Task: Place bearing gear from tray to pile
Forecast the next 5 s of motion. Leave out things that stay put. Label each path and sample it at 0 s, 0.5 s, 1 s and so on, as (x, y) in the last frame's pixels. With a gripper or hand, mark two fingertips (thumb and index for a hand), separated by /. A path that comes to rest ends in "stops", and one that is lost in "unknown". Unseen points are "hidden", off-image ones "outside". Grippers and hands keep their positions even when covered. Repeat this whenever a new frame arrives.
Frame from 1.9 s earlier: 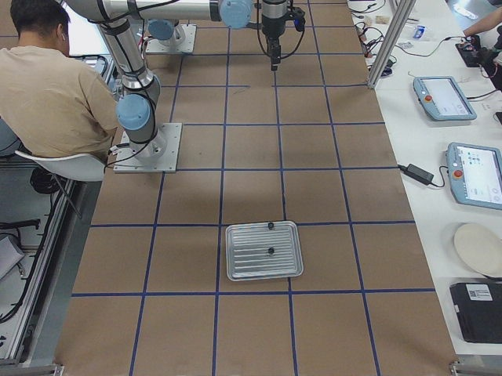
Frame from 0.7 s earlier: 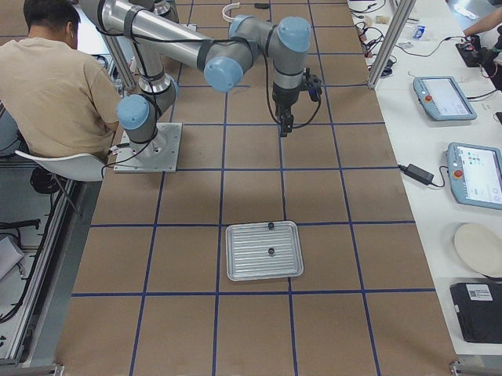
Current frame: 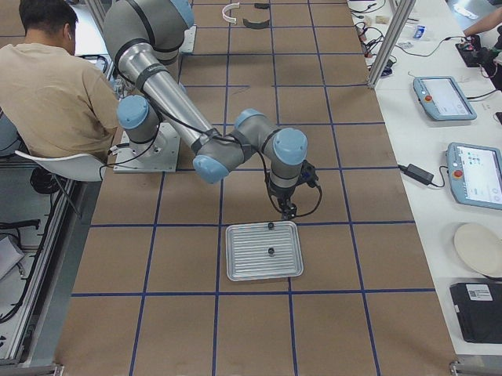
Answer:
small black bearing gear: (271, 251) (271, 251) (271, 251) (271, 251) (271, 251) hidden hidden hidden (297, 105) (286, 94) (276, 83)
robot's right gripper: (272, 197)/(284, 219) (271, 231)/(280, 254) (271, 236)/(278, 258) (270, 239)/(275, 258) (269, 243)/(273, 258) (270, 249)/(272, 255) (282, 235)/(284, 241) (302, 155)/(304, 160) (291, 90)/(293, 94) (275, 71)/(276, 74) (269, 68)/(270, 73)

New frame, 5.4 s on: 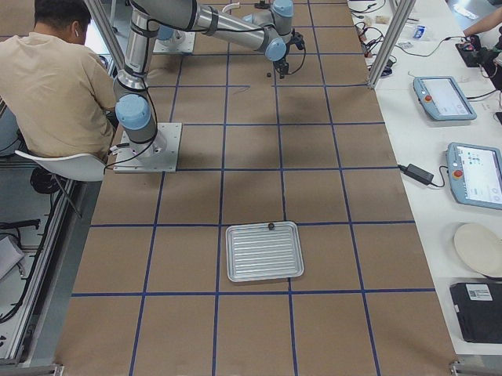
robot's left gripper: outside/(262, 5) (266, 7)/(267, 17) (270, 32)/(270, 43) (271, 51)/(270, 62) (272, 61)/(271, 72) (271, 66)/(270, 75) (268, 70)/(268, 75) (273, 66)/(272, 69) (282, 37)/(282, 40) (278, 7)/(277, 10) (265, 2)/(265, 4)
robot's right gripper: (278, 70)/(283, 78) (295, 100)/(308, 114) (290, 149)/(308, 163) (271, 196)/(294, 207) (263, 220)/(287, 225) (265, 230)/(289, 230) (264, 230)/(287, 229) (259, 225)/(281, 225) stops

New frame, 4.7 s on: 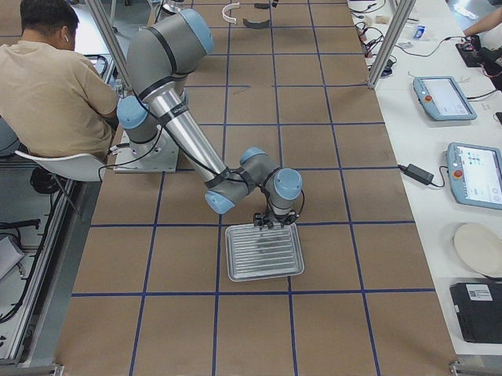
small black bearing gear: (271, 226) (270, 226) (269, 226) (272, 212) (276, 196) (284, 151) (281, 123) (274, 100) (267, 78) stops
robot's left gripper: (273, 2)/(273, 4) (262, 3)/(261, 5) (257, 7)/(257, 8) (255, 10)/(255, 12) (253, 13)/(253, 14) (254, 12)/(253, 15) (257, 6)/(256, 13) outside outside outside/(277, 6) (278, 13)/(278, 23)
robot's right gripper: (261, 227)/(281, 226) (260, 226)/(278, 225) (264, 226)/(274, 226) (267, 226)/(274, 226) (272, 202)/(278, 203) (283, 150)/(289, 152) (278, 108)/(283, 110) (268, 83)/(270, 86) (264, 70)/(266, 73) (269, 67)/(273, 75) (284, 65)/(286, 78)

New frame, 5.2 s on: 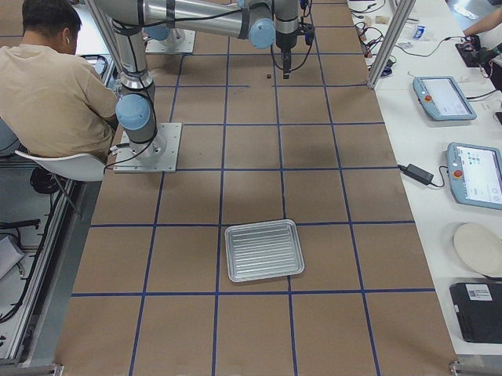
small black bearing gear: (268, 76) (268, 76) (268, 76) (268, 76) (270, 74) (273, 71) (275, 68) hidden hidden hidden hidden
robot's left gripper: (278, 23)/(279, 33) (279, 44)/(279, 55) (276, 59)/(275, 70) (272, 67)/(271, 75) (269, 69)/(268, 76) (269, 72)/(268, 75) (274, 64)/(274, 66) (285, 29)/(285, 32) (277, 1)/(277, 3) outside outside/(255, 1)
robot's right gripper: (285, 63)/(286, 78) (282, 55)/(283, 70) (290, 44)/(290, 58) (289, 45)/(290, 60) (283, 49)/(285, 64) (282, 51)/(283, 66) (284, 55)/(285, 70) (282, 46)/(283, 62) (283, 41)/(283, 57) stops

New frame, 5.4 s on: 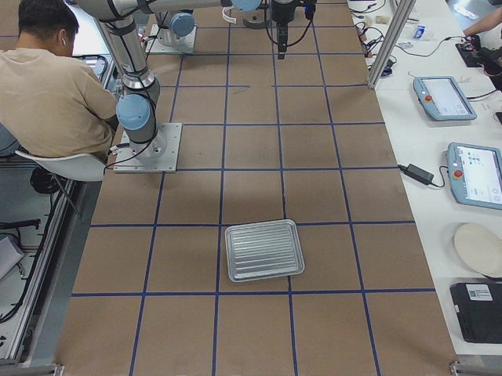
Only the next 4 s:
operator's hand: (467, 36)/(464, 34) (467, 36)/(464, 34) (467, 36)/(464, 34) outside outside outside outside outside (474, 46)/(467, 45)
robot's left gripper: (253, 4)/(253, 5) (253, 7)/(253, 9) (253, 8)/(253, 9) (253, 8)/(253, 9) (256, 2)/(256, 8) outside outside outside outside

